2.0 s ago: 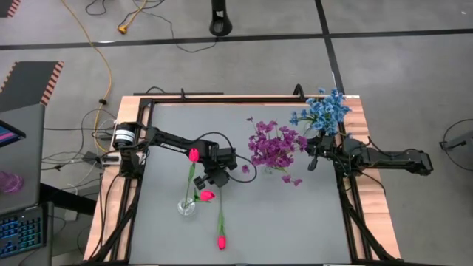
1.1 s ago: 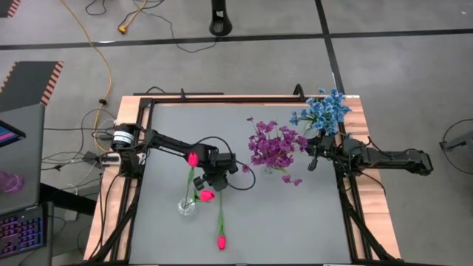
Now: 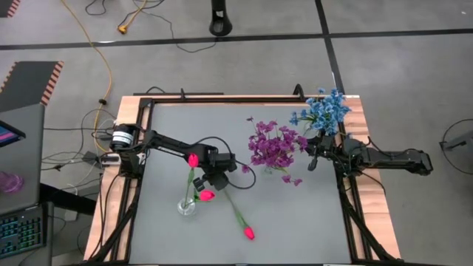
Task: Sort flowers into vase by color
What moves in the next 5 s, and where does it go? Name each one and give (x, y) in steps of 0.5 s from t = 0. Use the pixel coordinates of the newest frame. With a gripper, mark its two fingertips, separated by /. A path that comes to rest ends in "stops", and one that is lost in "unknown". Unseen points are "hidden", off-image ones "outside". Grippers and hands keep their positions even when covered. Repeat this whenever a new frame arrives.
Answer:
pink tulip: (239, 217) (242, 216) (251, 203) (251, 185) (248, 166) (242, 149) (237, 150) (235, 158) (212, 175) (206, 177) (206, 175)
robot's left gripper: (220, 182)/(220, 182) (220, 183)/(220, 183) (224, 174)/(224, 174) (220, 162)/(220, 162) (213, 150)/(213, 150) (203, 134)/(203, 134) (197, 136)/(197, 136) (195, 148)/(195, 148) (187, 150)/(187, 150) (189, 154)/(189, 154) (194, 164)/(194, 166)

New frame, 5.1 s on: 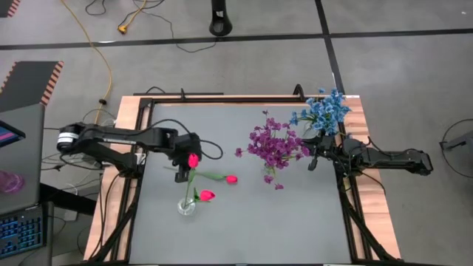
pink tulip: (206, 175) (206, 175) (206, 175) (207, 175) (208, 175) (208, 163) (202, 141) (184, 124) (173, 131) (169, 151) (175, 177)
robot's left gripper: (195, 165)/(195, 169) (201, 168)/(200, 173) (204, 172)/(204, 176) (205, 171)/(204, 176) (206, 174)/(206, 174) (211, 165)/(211, 165) (205, 142)/(205, 142) (182, 126)/(182, 126) (173, 135)/(173, 135) (173, 158)/(173, 158) (178, 181)/(178, 181)

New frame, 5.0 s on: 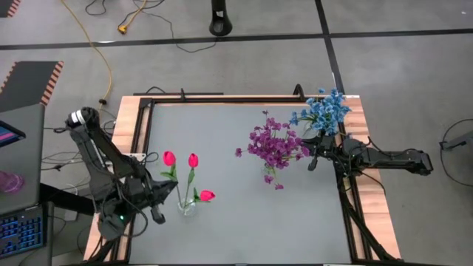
pink tulip: (175, 177) (180, 188) (180, 188) (181, 185) (180, 182) (183, 186) (186, 190) stops
pink tulip: (190, 179) (190, 179) (174, 183) stops
robot's left gripper: (178, 181)/(178, 181) (182, 188)/(182, 188) (183, 188)/(183, 188) (183, 185)/(183, 185) (184, 183)/(184, 183) (186, 187)/(186, 187) (185, 184)/(187, 189) (180, 186)/(183, 192) (183, 172)/(183, 173) (183, 139)/(183, 139) (173, 132)/(173, 132)

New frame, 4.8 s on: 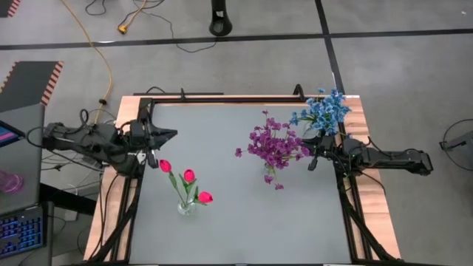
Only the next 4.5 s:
robot's left gripper: (178, 132)/(178, 132) (170, 136)/(170, 136) (178, 145)/(178, 145) (182, 149)/(182, 149) stops

